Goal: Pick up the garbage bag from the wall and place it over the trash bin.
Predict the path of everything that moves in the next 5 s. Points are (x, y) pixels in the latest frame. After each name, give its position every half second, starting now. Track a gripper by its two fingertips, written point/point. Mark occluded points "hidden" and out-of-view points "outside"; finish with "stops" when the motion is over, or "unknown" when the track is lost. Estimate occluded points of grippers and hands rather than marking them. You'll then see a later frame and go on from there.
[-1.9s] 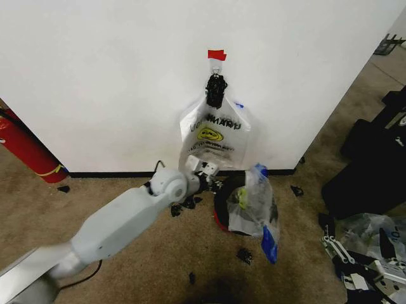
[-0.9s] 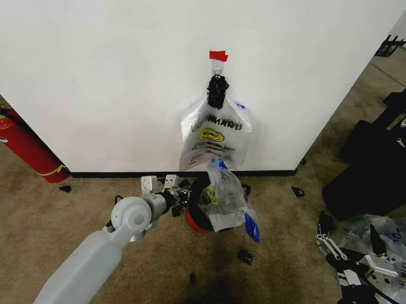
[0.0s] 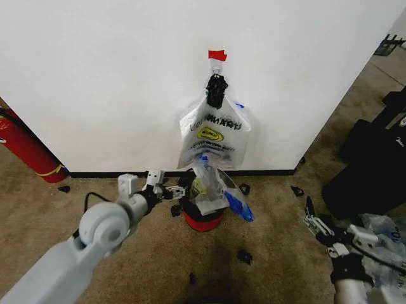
clear plastic bag with blue handles: (217, 188) (217, 188) (217, 188) (218, 188) (218, 187) (220, 187) (223, 188) (232, 199) (238, 206) (244, 212) (248, 212)
red and black trash bin: (204, 199) (204, 199) (204, 199) (204, 199) (204, 199) (204, 198) (206, 194) (215, 197) (222, 201) (229, 205) (232, 205)
robot's left gripper: (168, 179)/(188, 183) (151, 173)/(177, 176) (134, 181)/(164, 181) (134, 183)/(164, 182) (134, 183)/(164, 181) (135, 183)/(164, 182) (137, 184)/(167, 183) (157, 181)/(186, 188) (196, 179)/(222, 189) (224, 183)/(248, 197) (228, 191)/(242, 199)
robot's right gripper: (346, 207)/(310, 199) (313, 193)/(286, 193) (274, 163)/(255, 164) (238, 166)/(221, 170) (232, 175)/(217, 180) (223, 177)/(218, 179) (225, 177)/(224, 177) (239, 184)/(238, 184) (247, 191)/(247, 191) (255, 194)/(255, 194) (258, 195)/(258, 195)

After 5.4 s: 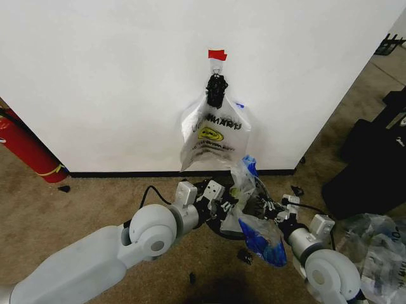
clear plastic bag with blue handles: (251, 212) (247, 210) (231, 194) (225, 189) (229, 189) (235, 189) (232, 189) (230, 188) (231, 189) (234, 193) (238, 198)
red and black trash bin: (234, 205) (234, 204) (232, 200) (233, 199) (233, 199) (239, 196) (237, 196) stops
robot's left gripper: (234, 198)/(237, 200) (224, 189)/(224, 189) (188, 191)/(188, 191) (177, 199)/(177, 199) (184, 207)/(187, 208) (177, 187)/(194, 197) (198, 198)/(213, 228) (201, 198)/(214, 222) (207, 206)/(212, 215) (214, 217)/(214, 217) (231, 241)/(231, 241)
robot's right gripper: (262, 195)/(261, 195) (262, 194)/(262, 194) (259, 191)/(258, 191) (260, 190)/(260, 190) (261, 191)/(260, 191) (268, 190)/(268, 190) (265, 190)/(265, 190) stops

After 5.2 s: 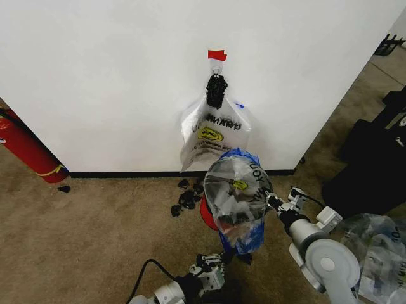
clear plastic bag with blue handles: (239, 199) (239, 201) (239, 202) (239, 204) (240, 205) (240, 206) (242, 206) (243, 205) (243, 204) (242, 205) (242, 208)
red and black trash bin: (237, 193) (237, 193) (237, 193) (238, 197) (239, 202) (240, 207) (241, 206) (242, 205) (242, 204) (241, 206) (240, 208)
robot's left gripper: (234, 251)/(235, 251) (229, 247)/(229, 247) (224, 241)/(230, 252) (211, 211)/(231, 236) (198, 174)/(223, 189) (205, 163)/(221, 166) (208, 168)/(223, 172) (209, 170)/(220, 173) (217, 171)/(219, 171) (214, 165)/(214, 165) (209, 172)/(209, 172)
robot's right gripper: (265, 189)/(265, 188) (262, 189)/(262, 189) (264, 188)/(264, 188) (265, 187)/(265, 187) (264, 180)/(263, 181) stops

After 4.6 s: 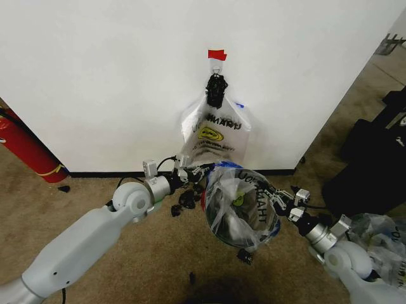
clear plastic bag with blue handles: (242, 206) (242, 209) (240, 207) (240, 203) (242, 199) (244, 196) (242, 195) stops
red and black trash bin: (240, 207) (240, 208) (239, 205) (239, 199) (241, 194) (243, 191) (241, 190) stops
robot's left gripper: (213, 164)/(213, 164) (208, 173)/(208, 173) (202, 165)/(206, 167) (175, 159)/(192, 163) (197, 168)/(207, 172) (215, 185)/(215, 186) (238, 203)/(238, 203) (237, 198)/(237, 198) (243, 197)/(243, 197) (243, 195)/(243, 195) (237, 196)/(237, 196)
robot's right gripper: (261, 183)/(260, 183) (261, 183)/(261, 183) (261, 182)/(261, 182) (262, 181)/(262, 181) (273, 182)/(272, 182) (272, 181)/(272, 181) (270, 181)/(270, 181) (268, 181)/(267, 181) (267, 180)/(266, 180) (266, 180)/(265, 180) (269, 177)/(269, 177)

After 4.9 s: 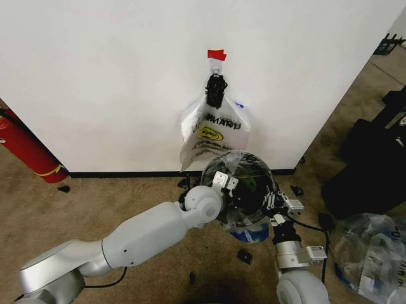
clear plastic bag with blue handles: (240, 195) (239, 194) (242, 193) (243, 194) (245, 191) (248, 190) (244, 190) stops
red and black trash bin: (239, 189) (238, 189) (242, 187) (243, 187) (245, 185) (246, 184) (243, 185) stops
robot's left gripper: (238, 196)/(238, 196) (237, 196)/(237, 196) (238, 192)/(238, 192) (239, 169)/(239, 169) (242, 165)/(242, 165) (243, 177)/(243, 177) (247, 178)/(247, 178) (246, 179)/(246, 179) (247, 177)/(247, 177) (244, 169)/(244, 169) (249, 172)/(250, 172)
robot's right gripper: (269, 178)/(268, 178) (268, 178)/(268, 178) (273, 179)/(272, 179) (272, 179)/(272, 179) (274, 176)/(273, 176) (277, 174)/(276, 174) (273, 174)/(273, 174) stops

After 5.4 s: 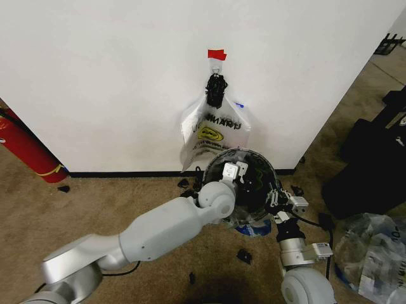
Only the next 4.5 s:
clear plastic bag with blue handles: (242, 191) (240, 192) (237, 193) (236, 194) (236, 195) (236, 196) (237, 198) (237, 202) (232, 204) (221, 205)
red and black trash bin: (240, 186) (238, 188) (236, 190) (235, 191) (235, 191) (236, 191) (236, 193) (236, 197) (231, 200) (221, 201)
robot's left gripper: (248, 176)/(248, 176) (249, 193)/(249, 193) (258, 200)/(258, 200) (262, 192)/(262, 192) (263, 193)/(263, 193) (263, 192)/(263, 192) (242, 174)/(248, 176) (218, 157)/(240, 163) (144, 173)/(171, 172) (105, 189)/(134, 182)
robot's right gripper: (271, 175)/(271, 175) (267, 177)/(267, 177) (266, 178)/(266, 178) (265, 178)/(264, 178) (266, 178)/(265, 178) (267, 180)/(267, 180) (265, 182)/(265, 182) (268, 186)/(268, 186) (260, 188)/(260, 187) (244, 187)/(244, 187)

